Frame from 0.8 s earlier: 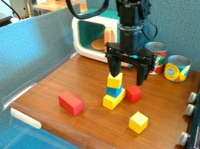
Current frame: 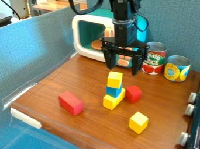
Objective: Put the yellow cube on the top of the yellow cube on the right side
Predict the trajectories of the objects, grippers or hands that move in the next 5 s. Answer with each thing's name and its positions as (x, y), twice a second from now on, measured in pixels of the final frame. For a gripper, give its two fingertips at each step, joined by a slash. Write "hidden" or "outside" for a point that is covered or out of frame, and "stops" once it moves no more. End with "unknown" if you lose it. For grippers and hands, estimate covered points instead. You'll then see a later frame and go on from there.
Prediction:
yellow cube: (115, 80) (115, 80) (115, 80) (114, 80) (113, 76) (115, 69) (120, 68) (133, 94) (133, 110) (133, 108) (133, 107)
black robot gripper: (111, 69)/(134, 75) (103, 73)/(126, 79) (102, 76)/(125, 81) (103, 80)/(122, 84) (105, 79)/(122, 83) (106, 72)/(124, 76) (111, 71)/(128, 77) (125, 93)/(139, 104) (125, 108)/(138, 120) (124, 107)/(137, 118) (124, 106)/(138, 118)

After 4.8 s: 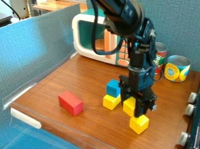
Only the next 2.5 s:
yellow cube: (132, 107) (134, 108) (135, 109) (136, 111) (136, 113) (137, 115)
black robot gripper: (124, 106)/(137, 117) (125, 106)/(139, 118) (127, 107)/(141, 119) (127, 108)/(142, 121) (127, 109)/(144, 123) (126, 110)/(145, 125)

